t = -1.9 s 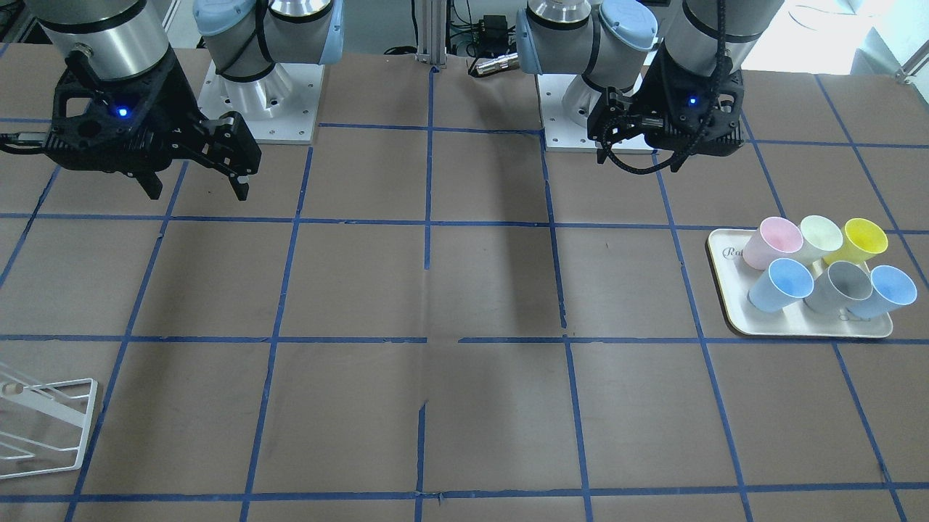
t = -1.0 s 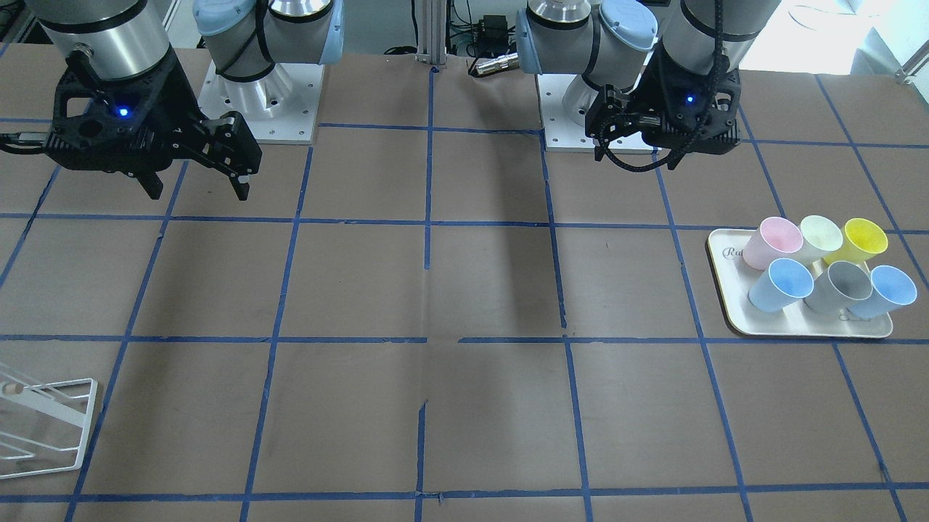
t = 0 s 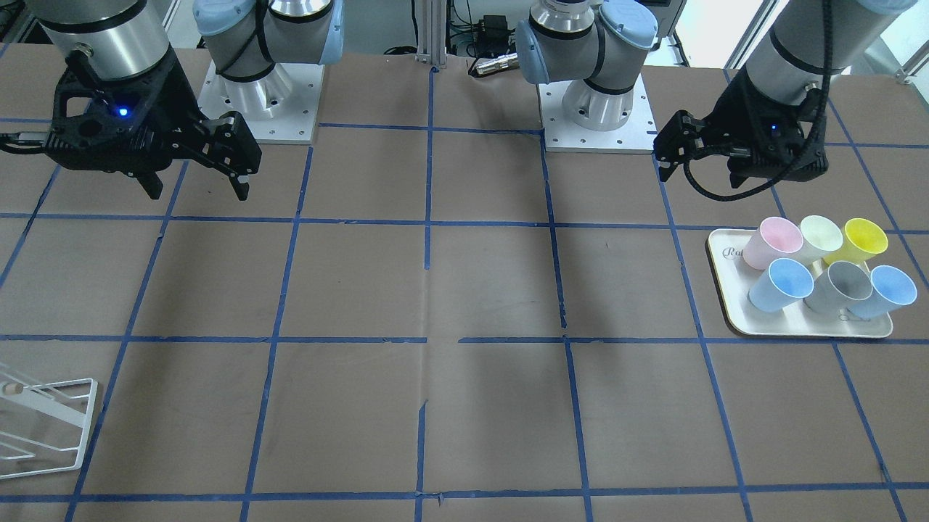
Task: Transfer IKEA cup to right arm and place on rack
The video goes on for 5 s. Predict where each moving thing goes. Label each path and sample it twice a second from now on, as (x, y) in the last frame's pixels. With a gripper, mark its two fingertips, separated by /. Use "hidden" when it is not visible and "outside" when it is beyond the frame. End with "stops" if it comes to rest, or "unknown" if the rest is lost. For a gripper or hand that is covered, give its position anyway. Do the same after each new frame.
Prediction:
light blue cup: (780, 284) (780, 284) (780, 284) (780, 284) (780, 284) (780, 284) (780, 284) (780, 284) (775, 277) (742, 269) (694, 262)
robot's left gripper: (728, 183)/(663, 177) (777, 203)/(715, 192) (833, 237)/(775, 220) (858, 268)/(804, 246) (850, 292)/(801, 268) (835, 295)/(794, 274) (827, 294)/(790, 274) (813, 294)/(787, 280) (794, 287)/(792, 286) (806, 280)/(805, 280) (768, 270)/(767, 270)

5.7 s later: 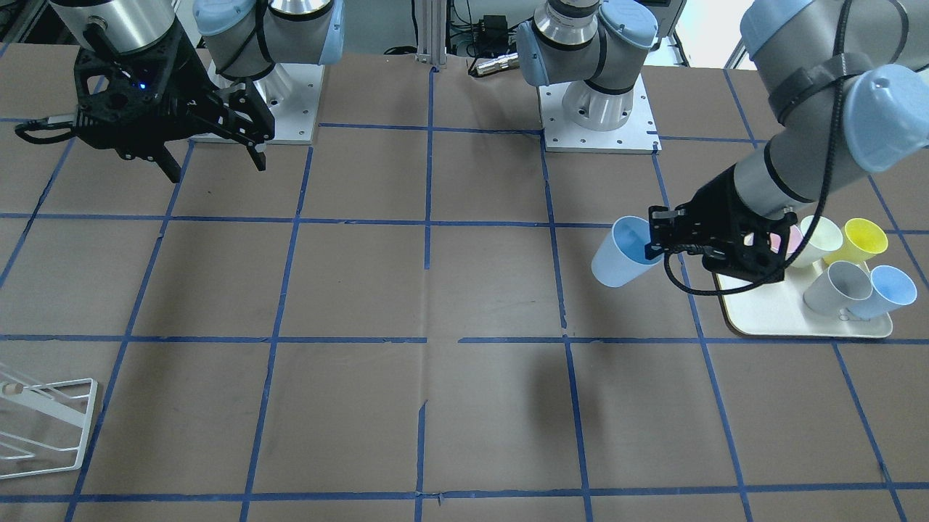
light blue cup: (626, 252) (532, 199) (466, 160) (451, 150) (437, 139) (420, 128) (406, 119) (405, 118) (402, 116) (397, 112) (392, 109)
robot's left gripper: (647, 254)/(645, 253) (545, 206)/(544, 206) (479, 163)/(478, 163) (456, 158)/(456, 157) (443, 146)/(443, 145) (426, 135)/(426, 134) (416, 129)/(416, 128) (414, 128)/(414, 127) (413, 127)/(413, 126) (403, 119)/(404, 119) (402, 118)/(402, 117)
robot's right gripper: (260, 164)/(184, 175) (286, 150)/(219, 189) (299, 129)/(250, 193) (306, 95)/(275, 171) (305, 73)/(282, 151) (315, 93)/(294, 171) (352, 83)/(339, 161) (363, 73)/(353, 151) (378, 69)/(372, 148) (384, 75)/(379, 152) (387, 78)/(383, 153)

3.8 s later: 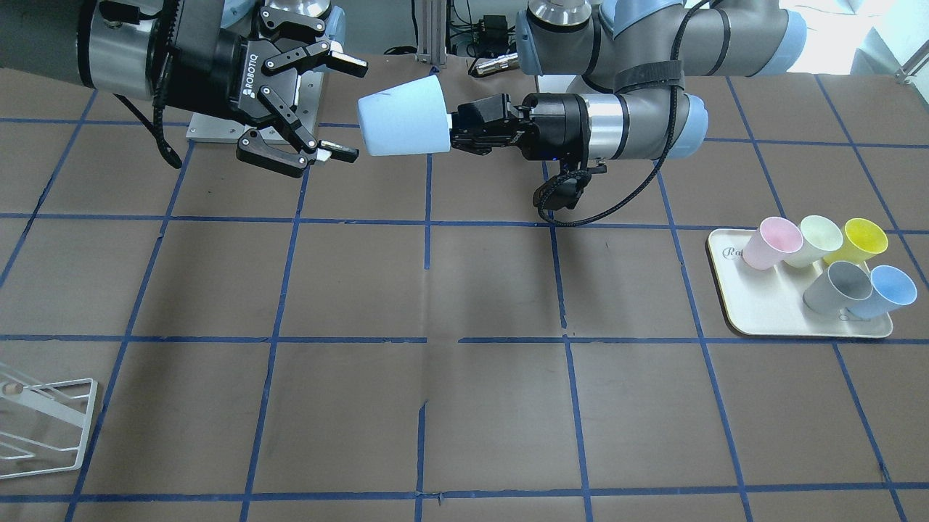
light blue cup: (405, 117) (400, 114) (395, 110) (392, 110) (393, 112) (372, 123) (333, 140) (289, 157) (127, 175) (26, 186) hidden
robot's left gripper: (414, 127)/(414, 127) (407, 123)/(407, 122) (402, 118)/(402, 117) (402, 118)/(402, 118) (402, 118)/(402, 117) (409, 126)/(412, 105) (437, 143)/(445, 120) (478, 172)/(465, 155) (564, 210)/(525, 203) (655, 214)/(601, 217) (662, 208)/(602, 213)
robot's right gripper: (368, 70)/(360, 149) (381, 71)/(376, 149) (386, 79)/(382, 155) (390, 83)/(386, 149) (391, 85)/(388, 147) (392, 88)/(389, 146) (376, 99)/(372, 156) (296, 128)/(286, 181) (139, 137)/(114, 186) outside outside

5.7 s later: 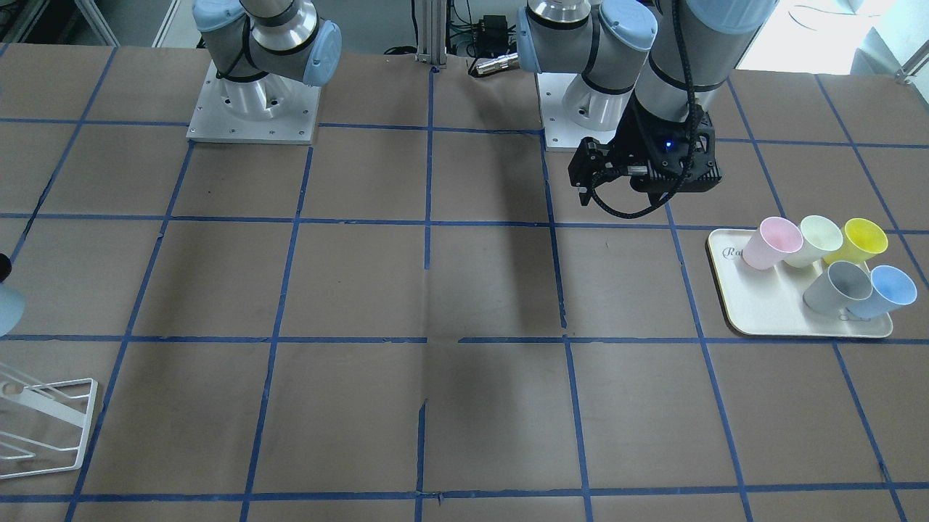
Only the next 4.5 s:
light blue cup: (1, 309) (1, 323) (0, 338) (4, 347) (13, 352) (21, 357) stops
robot's left gripper: (648, 201)/(586, 202) (653, 200)/(590, 201) (651, 200)/(589, 201) (651, 199)/(589, 200) (653, 197)/(590, 198) (655, 194)/(592, 195) (654, 192)/(592, 193) (656, 189)/(593, 190) stops
robot's right gripper: outside outside outside outside (1, 313)/outside outside (115, 261)/(41, 307) (282, 200)/(207, 222) (263, 195)/(185, 199) (254, 187)/(178, 188)

